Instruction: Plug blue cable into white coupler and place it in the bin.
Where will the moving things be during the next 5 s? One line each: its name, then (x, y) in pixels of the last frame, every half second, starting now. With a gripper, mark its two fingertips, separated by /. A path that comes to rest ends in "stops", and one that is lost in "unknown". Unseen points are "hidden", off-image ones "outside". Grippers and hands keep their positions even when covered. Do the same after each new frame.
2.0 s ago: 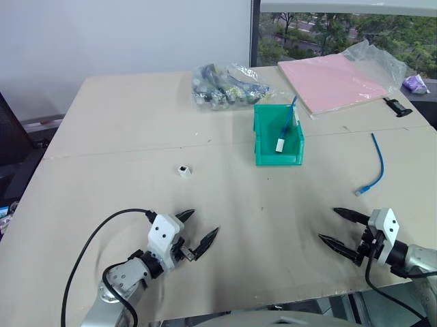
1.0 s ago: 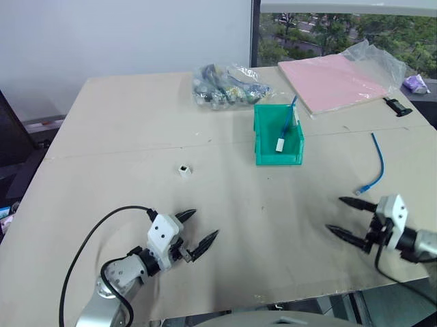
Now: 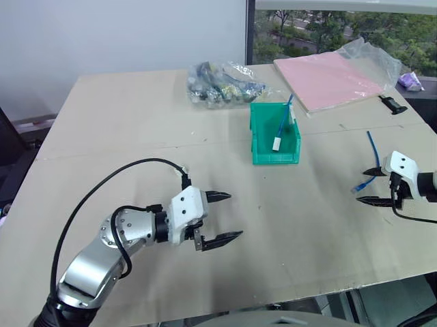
blue network cable: (376, 166) (381, 189) (321, 194) (290, 193) (294, 193) (294, 193) (302, 170) (302, 160) (305, 159) (311, 155) (317, 149)
white coupler: (182, 171) (178, 171) (178, 171) (178, 171) (182, 169) (182, 169) (182, 169) (182, 169) (182, 169) (185, 168) (193, 166)
left gripper: (231, 196)/(244, 232) (229, 198)/(242, 232) (212, 193)/(228, 222) (208, 193)/(223, 222) (242, 183)/(253, 211) (257, 199)/(259, 204) (273, 182)/(276, 186) (276, 175)/(278, 178) (277, 176)/(279, 178) (263, 173)/(268, 176) (223, 168)/(237, 171)
right gripper: (363, 173)/(356, 199) (352, 184)/(350, 189) (288, 197)/(287, 203) (257, 197)/(259, 207) (305, 180)/(294, 209) (330, 200)/(313, 228) (307, 183)/(293, 197) (291, 167)/(283, 177) (284, 166)/(279, 173) (284, 164)/(282, 168) (289, 161)/(286, 165)

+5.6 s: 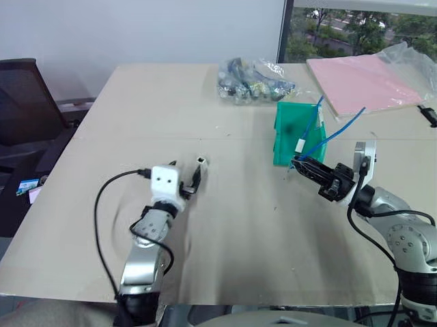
blue network cable: (325, 141) (328, 143) (326, 143) (308, 134) (303, 134) (297, 142) (291, 150) (287, 154) (285, 155) (294, 137) (307, 90)
white coupler: (202, 163) (202, 163) (218, 165) (272, 181) (272, 194) (271, 198) (271, 201) (270, 203) (268, 203) (274, 188) (286, 135)
left gripper: (175, 161)/(200, 165) (194, 158)/(211, 161) (215, 162)/(224, 165) (274, 176)/(277, 188) (275, 189)/(278, 201) (275, 193)/(277, 204) (274, 197)/(276, 207) (273, 198)/(275, 209) (270, 199)/(272, 209) (263, 174)/(267, 204) (242, 133)/(263, 157)
right gripper: (294, 157)/(291, 161) (295, 160)/(292, 164) (292, 163)/(289, 168) (275, 169)/(274, 176) (273, 170)/(271, 177) (271, 179)/(270, 186) (270, 187)/(269, 195) (268, 192)/(267, 199) (265, 192)/(264, 200) (274, 170)/(273, 177) (295, 109)/(290, 117)

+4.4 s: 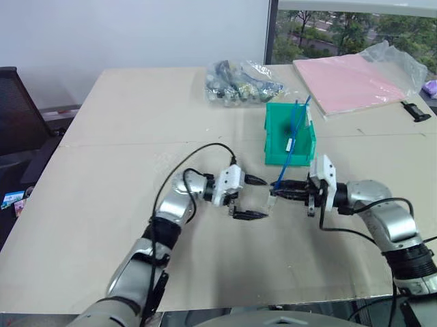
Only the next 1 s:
blue network cable: (290, 150) (313, 85) (286, 108)
white coupler: (271, 202) (287, 133) (278, 145)
left gripper: (268, 184)/(268, 215) (242, 134)/(262, 159) (241, 131)/(264, 151)
right gripper: (270, 184)/(270, 191) (290, 114)/(288, 119) (316, 90)/(295, 108)

